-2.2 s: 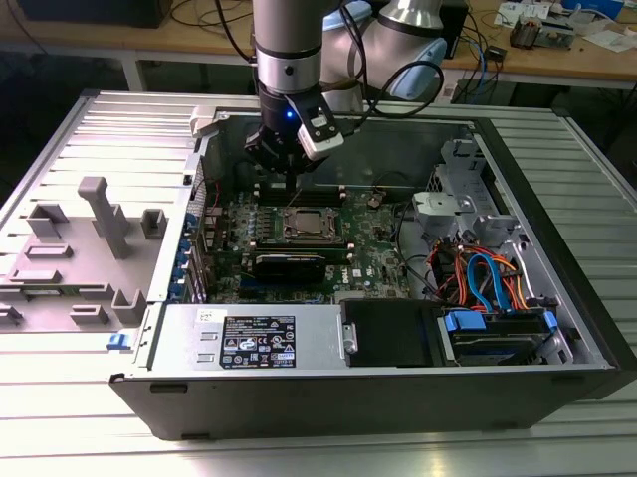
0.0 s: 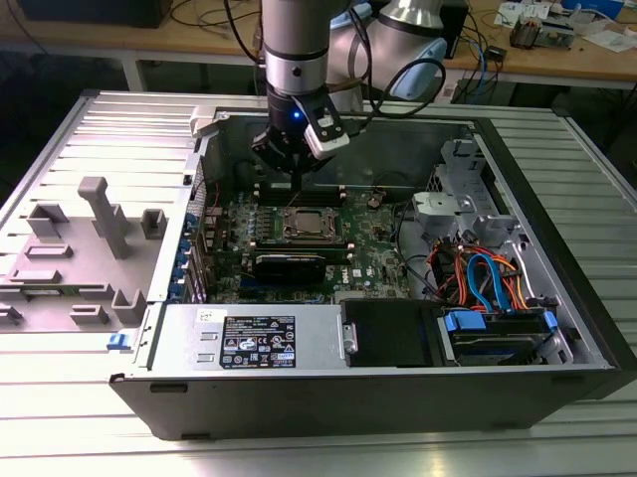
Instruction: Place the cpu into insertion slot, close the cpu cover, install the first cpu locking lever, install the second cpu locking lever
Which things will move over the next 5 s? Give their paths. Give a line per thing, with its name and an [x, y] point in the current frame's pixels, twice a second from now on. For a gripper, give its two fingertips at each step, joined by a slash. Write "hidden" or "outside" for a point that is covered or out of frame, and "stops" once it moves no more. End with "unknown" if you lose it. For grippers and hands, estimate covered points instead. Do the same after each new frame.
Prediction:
gripper: [296, 189]/[296, 189] [300, 189]/[300, 189] [303, 190]/[302, 190] [305, 192]/[304, 192] [307, 194]/[307, 194] [311, 196]/[310, 196] [311, 197]/[311, 197] [313, 199]/[313, 199] [315, 201]/[314, 201] stops

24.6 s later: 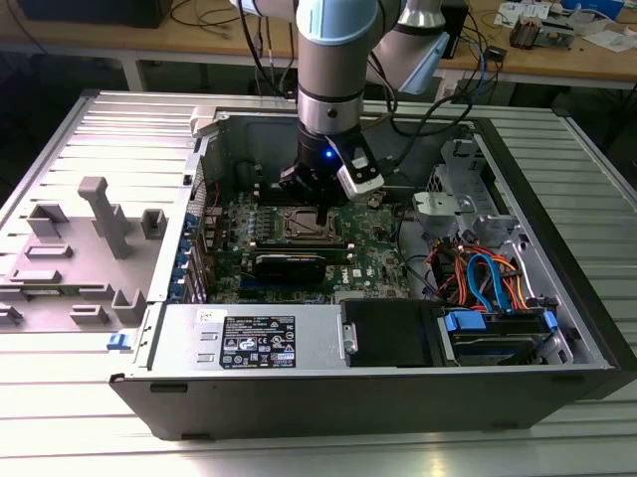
gripper: [321, 221]/[321, 221] [322, 213]/[322, 213] [322, 217]/[321, 217] [322, 222]/[321, 222] [322, 227]/[321, 227] [322, 227]/[321, 227] [322, 227]/[321, 227] [321, 228]/[321, 228] [320, 230]/[319, 230] [314, 232]/[314, 232] [308, 229]/[308, 229]

